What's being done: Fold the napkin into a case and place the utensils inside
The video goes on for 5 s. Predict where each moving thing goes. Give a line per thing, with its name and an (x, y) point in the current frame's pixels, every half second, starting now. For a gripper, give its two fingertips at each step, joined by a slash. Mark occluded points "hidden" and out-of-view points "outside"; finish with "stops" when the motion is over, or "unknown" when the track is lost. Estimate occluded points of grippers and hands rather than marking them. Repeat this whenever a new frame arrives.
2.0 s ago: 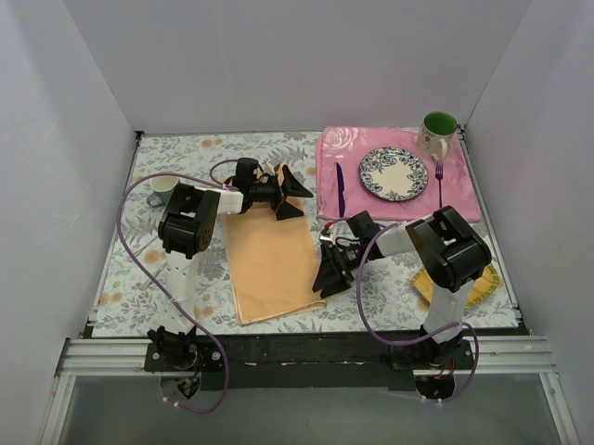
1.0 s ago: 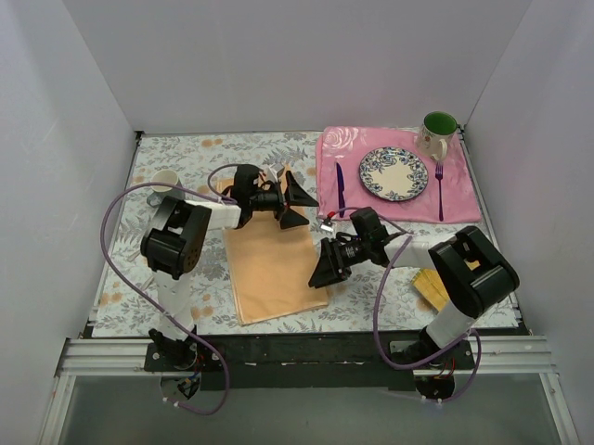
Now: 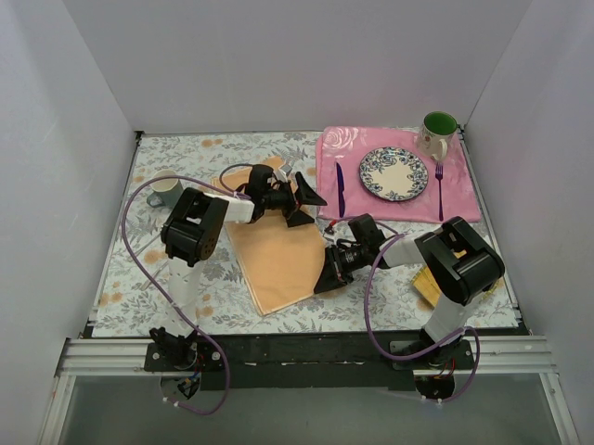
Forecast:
orange napkin: (274, 236) (271, 242) (270, 246) stops
robot's left gripper: (313, 220)/(326, 203) (310, 223)/(322, 206) (311, 236)/(324, 218) (312, 228)/(325, 210) (313, 227)/(325, 209) (313, 219)/(326, 201) (312, 206)/(324, 188) (311, 181)/(322, 167) (263, 139)/(281, 137) (245, 189)/(266, 189) (242, 208)/(262, 208)
robot's right gripper: (314, 291)/(314, 291) (307, 268)/(307, 268) (314, 271)/(314, 271) (309, 276)/(311, 276) (301, 271)/(311, 276) (301, 277)/(311, 284) (302, 277)/(311, 284) (301, 278)/(311, 284) (293, 234)/(302, 228) (290, 217)/(293, 217) (296, 247)/(298, 247)

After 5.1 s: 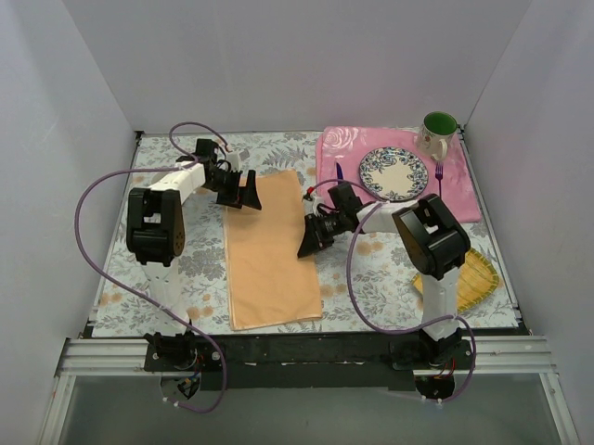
orange napkin: (271, 250) (271, 250) (271, 250) (271, 250) (271, 250) (270, 245) (270, 239) (269, 238) (269, 238) (272, 236) (276, 232)
robot's left gripper: (242, 207)/(261, 208) (241, 204)/(260, 204) (238, 204)/(251, 211) (239, 286)/(236, 310) (239, 309)/(229, 328) (241, 292)/(234, 311) (242, 294)/(234, 312) (235, 308)/(228, 322) (234, 307)/(229, 316) (244, 304)/(243, 307) (265, 287)/(264, 289)
robot's right gripper: (298, 255)/(299, 255) (290, 246)/(292, 244) (290, 223)/(292, 220) (317, 299)/(314, 291) (314, 319)/(309, 310) (310, 312)/(306, 304) (312, 311)/(304, 299) (317, 317)/(310, 307) (315, 316)/(309, 306) (306, 308)/(299, 289) (297, 305)/(292, 283)

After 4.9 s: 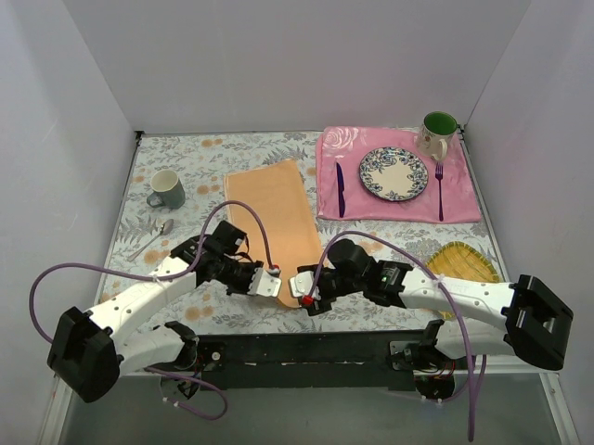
orange napkin: (276, 233) (278, 231) (279, 231) (279, 231) (280, 231) (282, 233) (286, 241) (287, 243) (289, 244) (300, 249) (302, 251)
robot's left gripper: (262, 290)/(261, 292) (270, 282)/(270, 285) (271, 284)/(270, 287) (273, 281)/(273, 284) (275, 283)/(274, 285) (276, 281)/(275, 284) (232, 206)/(243, 216) (221, 209)/(233, 209) (219, 205)/(234, 212) (217, 223)/(216, 241) (235, 231)/(230, 242)
robot's right gripper: (299, 305)/(294, 283) (283, 300)/(281, 281) (283, 293)/(284, 273) (281, 292)/(282, 275) (279, 287)/(280, 278) (279, 278)/(279, 278) (298, 295)/(298, 295) (311, 304)/(311, 304) (315, 303)/(315, 303) (340, 299)/(340, 299) (344, 301)/(344, 301)

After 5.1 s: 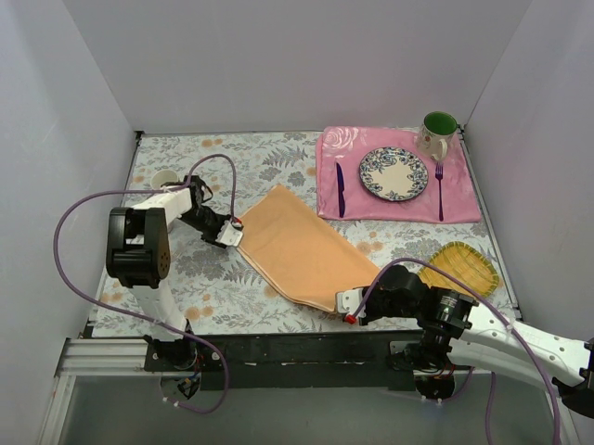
orange napkin: (303, 251) (304, 249) (303, 246) (303, 246) (303, 248) (306, 261) (311, 277) (304, 258) (294, 231) (293, 226) (293, 224)
robot's left gripper: (236, 234)/(231, 245) (236, 239)/(235, 241) (235, 230)/(230, 241) (234, 225)/(228, 235) (234, 230)/(230, 234) (240, 231)/(238, 232) (224, 234)/(224, 237) (214, 229)/(216, 230) (219, 198)/(221, 198) (219, 192)/(230, 192) (210, 219)/(228, 222)
robot's right gripper: (344, 300)/(344, 300) (344, 296)/(344, 296) (342, 287)/(342, 287) (345, 288)/(345, 288) (345, 288)/(345, 288) (345, 275)/(345, 275) (361, 257)/(361, 257) (362, 231)/(362, 231) (362, 208)/(362, 208) (351, 193)/(360, 186) (371, 222)/(375, 219)

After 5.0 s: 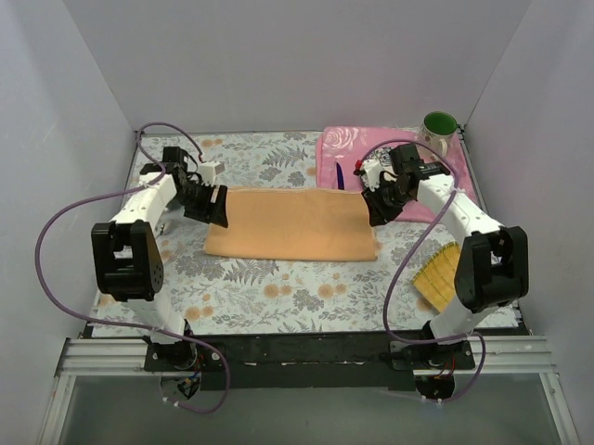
orange napkin: (293, 224) (293, 224) (285, 239) (288, 241) (281, 253) (280, 263) stops
robot's left gripper: (211, 222)/(228, 225) (217, 234)/(229, 236) (214, 222)/(229, 224) (227, 236)/(239, 238) (217, 235)/(228, 237) (223, 200)/(237, 203) (238, 189)/(247, 191) (243, 192)/(245, 192) (251, 187)/(252, 188) (248, 192)/(255, 194) (247, 186)/(255, 189)
robot's right gripper: (371, 225)/(374, 222) (361, 257)/(361, 257) (326, 305)/(326, 305) (339, 251)/(339, 251) (327, 295)/(327, 295) (339, 266)/(339, 264) (341, 245)/(342, 244) (323, 228)/(323, 228) (328, 241)/(328, 241) (362, 285)/(364, 282) (365, 295)/(368, 291)

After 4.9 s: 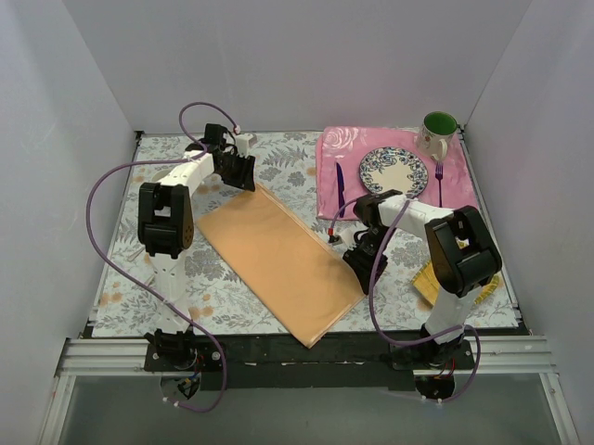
robot's left gripper: (247, 187)/(255, 190) (247, 185)/(255, 188) (247, 185)/(255, 188) (247, 185)/(256, 188) (247, 185)/(256, 188) (247, 185)/(256, 188) (247, 185)/(256, 187) (246, 175)/(255, 177) (249, 188)/(252, 189) (247, 185)/(253, 187) (249, 177)/(255, 179)
robot's right gripper: (365, 294)/(368, 290) (363, 295)/(368, 291) (365, 289)/(370, 285) (365, 284)/(369, 281) (364, 285)/(368, 282) (365, 285)/(365, 285) (364, 276)/(364, 276) (364, 286)/(364, 286) (362, 289)/(362, 289) (348, 273)/(348, 273) (339, 256)/(339, 256)

